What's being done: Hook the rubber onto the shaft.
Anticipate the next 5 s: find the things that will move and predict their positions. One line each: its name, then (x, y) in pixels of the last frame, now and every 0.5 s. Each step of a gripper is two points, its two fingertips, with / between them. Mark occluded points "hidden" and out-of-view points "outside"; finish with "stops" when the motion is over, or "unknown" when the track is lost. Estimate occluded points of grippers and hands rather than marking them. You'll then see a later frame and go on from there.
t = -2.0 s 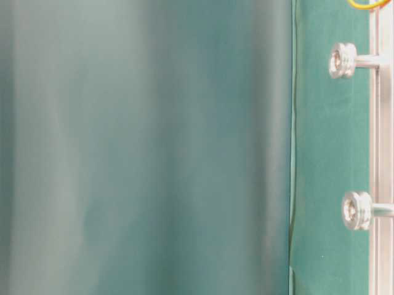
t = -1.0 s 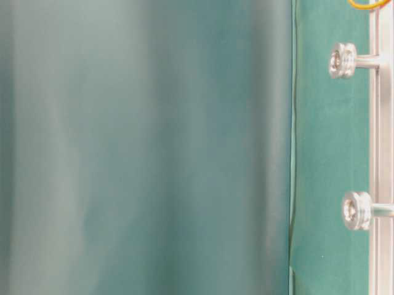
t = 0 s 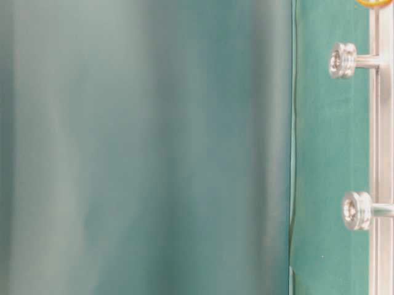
orange rubber band: (374, 0) (366, 1) (358, 1) (259, 6) (255, 26) (255, 56) (273, 60) (302, 54) (329, 52) stops
robot's right gripper: outside outside outside outside outside (260, 42)/(258, 44) (269, 35)/(266, 37) (316, 26)/(313, 28) (334, 23)/(331, 25) (326, 22)/(323, 25) (331, 16)/(328, 19)

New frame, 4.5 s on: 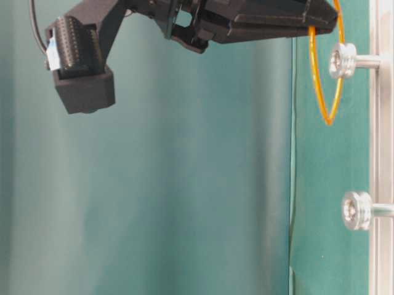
orange rubber band: (327, 53) (326, 52) (326, 51) (325, 49) (326, 49) (327, 50) (329, 56) (332, 64) (339, 88) (337, 104) (333, 117)
robot's right gripper: (325, 22)/(323, 25) (331, 16)/(328, 19) (328, 12)/(325, 15) (332, 6)/(328, 9) outside outside/(334, 2) (341, 35)/(337, 38) (335, 53)/(332, 53) (357, 105)/(354, 104) (322, 170)/(320, 167) (326, 189)/(325, 186)

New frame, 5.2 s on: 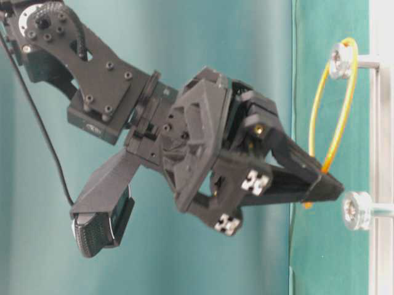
orange rubber band: (331, 122) (331, 128) (330, 131) (332, 133) (336, 139) (338, 143) (340, 145) (344, 147) (344, 147) (346, 147) (348, 148)
robot's right gripper: (325, 192)/(324, 188) (317, 224)/(317, 219) (323, 228)/(323, 223) (320, 239)/(320, 234) (328, 248)/(329, 243) (336, 246)/(336, 241) (335, 255)/(335, 249) (342, 261)/(343, 255) (342, 259)/(342, 254) (348, 261)/(349, 256) (351, 261)/(351, 256)

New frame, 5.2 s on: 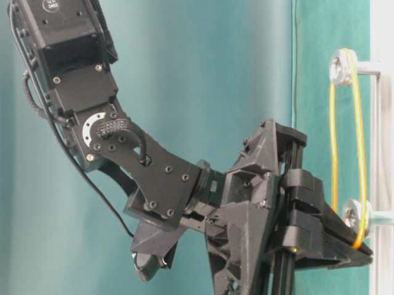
orange rubber band: (348, 149) (348, 149) (351, 149) (353, 149) (353, 149) (354, 148) (354, 146) (353, 145) (353, 145) (355, 143) (356, 143)
robot's right gripper: (351, 261)/(351, 256) (351, 261)/(351, 256) (362, 262)/(362, 257) (363, 262)/(363, 257) (363, 262)/(364, 256) (374, 268)/(372, 227) (381, 238)/(374, 199) (373, 210)/(366, 172) (376, 195)/(368, 158) (379, 191)/(371, 154) (383, 188)/(374, 151)

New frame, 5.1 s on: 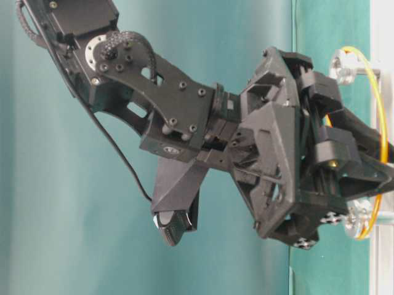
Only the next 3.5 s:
robot's right gripper: (383, 189)/(374, 152) (376, 210)/(359, 138) (343, 214)/(330, 138) (214, 177)/(217, 110) (198, 162)/(201, 99) (205, 67)/(201, 27) outside outside

